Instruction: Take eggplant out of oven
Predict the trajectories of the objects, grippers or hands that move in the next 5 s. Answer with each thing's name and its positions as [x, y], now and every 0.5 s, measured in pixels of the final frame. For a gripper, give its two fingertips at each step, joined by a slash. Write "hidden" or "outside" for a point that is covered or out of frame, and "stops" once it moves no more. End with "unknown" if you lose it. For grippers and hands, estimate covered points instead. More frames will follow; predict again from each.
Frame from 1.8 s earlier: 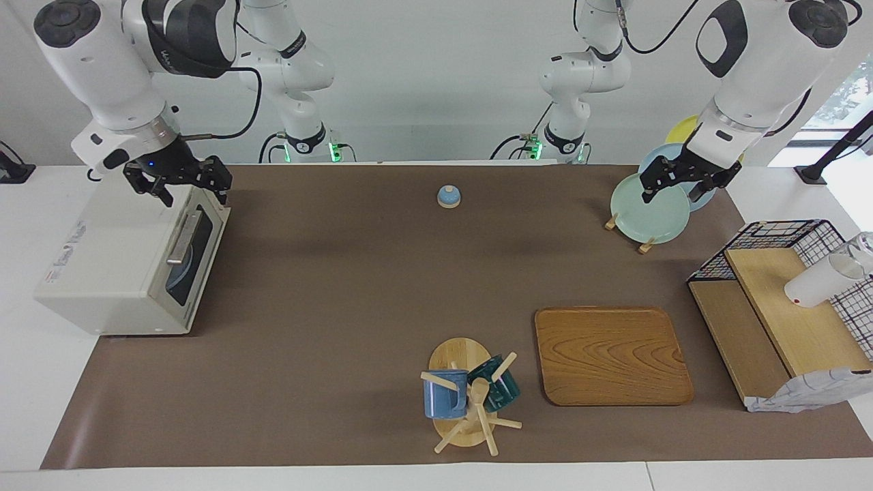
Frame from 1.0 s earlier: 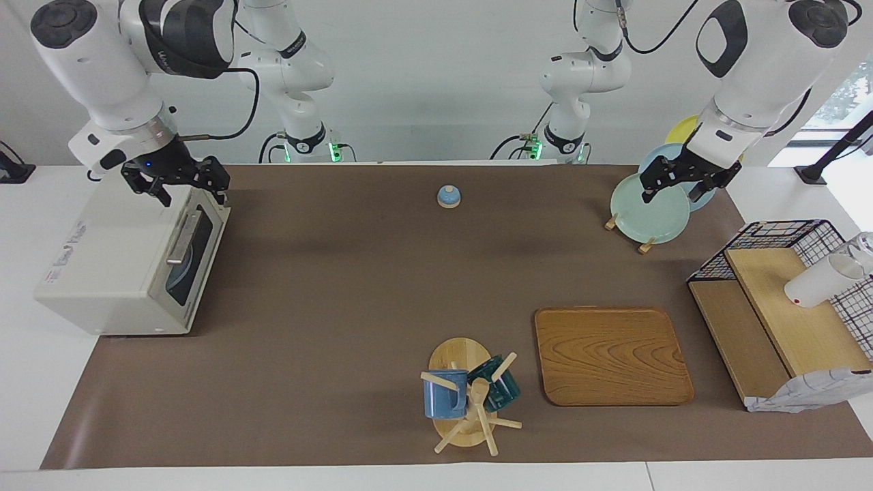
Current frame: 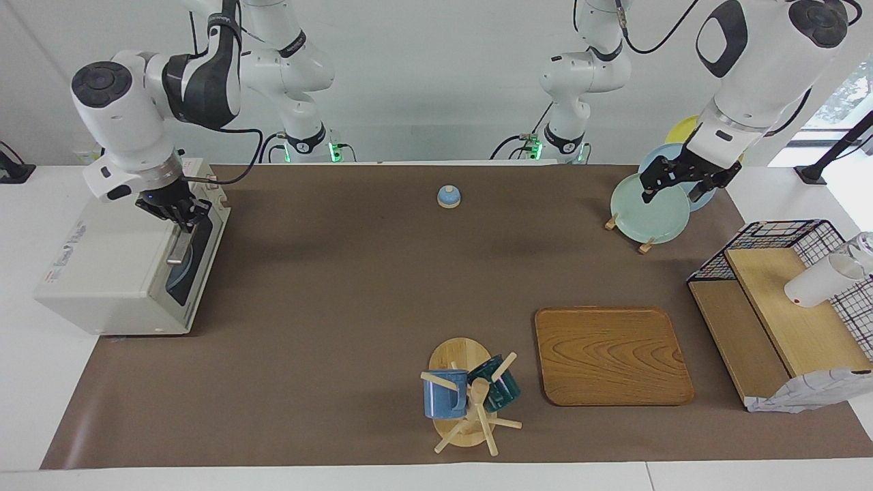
toaster oven door: [192, 258] [192, 258] [195, 259] [210, 264] [229, 272] [235, 276] stops
robot's right gripper: [187, 230]/[188, 230] [189, 233]/[189, 233] [196, 236]/[196, 236] [242, 251]/[242, 251] [268, 276]/[268, 276] [276, 288]/[276, 288] [271, 269]/[285, 270] [220, 255]/[234, 258] [224, 264]/[236, 267] stops

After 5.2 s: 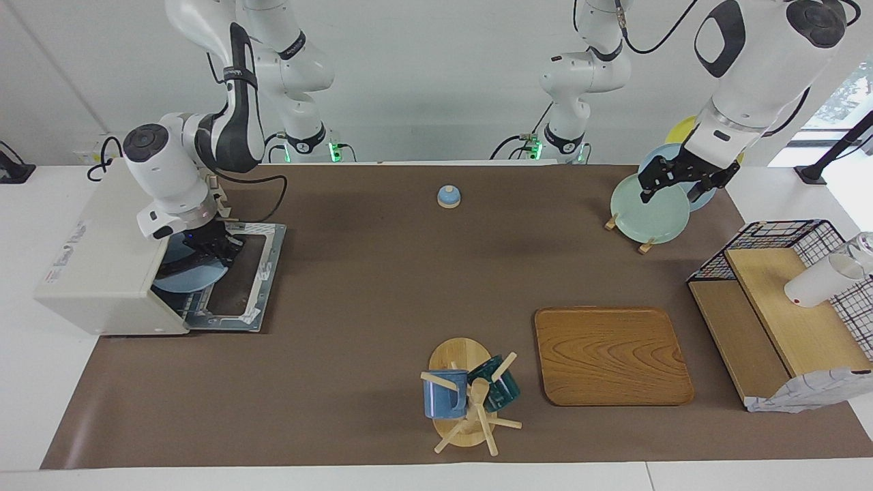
light blue plate: [190, 261] [190, 263] [237, 272] [317, 250] [407, 245] [441, 263] [446, 263] stops
dark purple eggplant: [187, 261] [187, 257] [229, 267] [307, 247] [398, 241] [432, 259] [437, 259] [449, 265] stops
robot's left gripper: [648, 199]/[692, 197] [650, 199]/[694, 197] [658, 199]/[701, 196] [661, 199]/[704, 196] [674, 200]/[716, 196] [676, 202]/[718, 198] [679, 203]/[722, 199] [675, 204]/[718, 200] [652, 204]/[697, 203] [551, 220]/[594, 230] [468, 242]/[503, 257]
robot's right gripper: [227, 265]/[230, 265] [227, 263]/[228, 264] [276, 258]/[277, 258] [355, 236]/[356, 236] [443, 236]/[444, 236] [475, 253]/[476, 253] [481, 257]/[482, 257] [480, 257]/[489, 256] [415, 254]/[415, 254] [305, 260]/[305, 260] [288, 271]/[288, 271]

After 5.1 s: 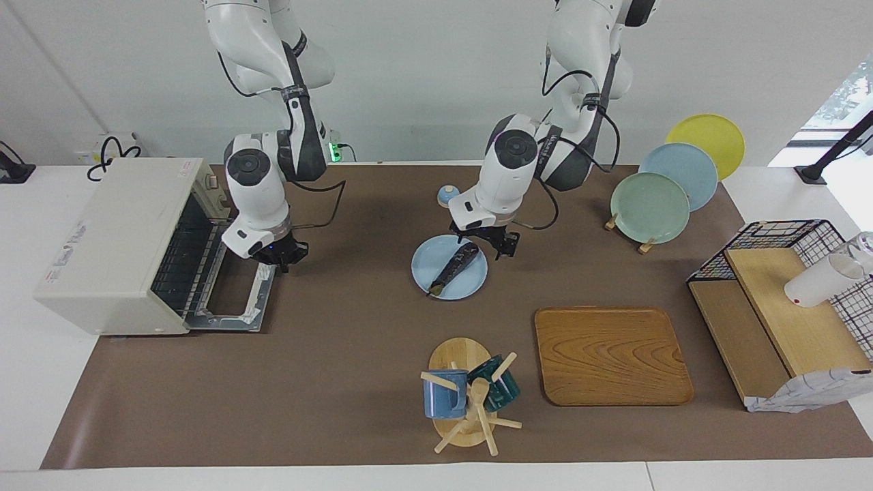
toaster oven door: [236, 277] [236, 277] [236, 277] [236, 277] [225, 271] [206, 262] [192, 258] stops
dark purple eggplant: [454, 269] [454, 269] [455, 269] [460, 270] [472, 275] [551, 298] [621, 335] [632, 363] [624, 362] stops
robot's left gripper: [462, 243]/[496, 258] [454, 251]/[486, 266] [448, 252]/[480, 266] [456, 259]/[474, 267] [467, 261]/[481, 266] [549, 276]/[566, 278] [612, 316]/[628, 315] [614, 341]/[629, 339] [609, 340]/[639, 337] [648, 312]/[687, 307] [682, 229]/[725, 224]
robot's right gripper: [285, 271]/[285, 271] [281, 272]/[281, 272] [279, 272]/[279, 272] [278, 272]/[278, 272] [260, 265]/[260, 265] [218, 246]/[219, 246] [182, 238]/[182, 238] [191, 204]/[194, 204] [185, 205]/[221, 200] [186, 202]/[235, 197] [185, 203]/[234, 198]

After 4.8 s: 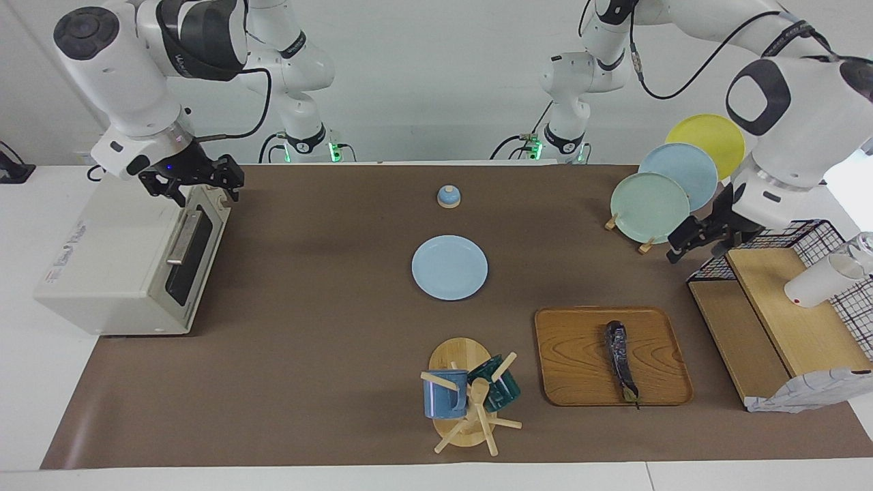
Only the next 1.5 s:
robot's left gripper: [675, 260]/[716, 256] [679, 193]/[723, 188] [651, 194]/[693, 190] [651, 184]/[695, 181]

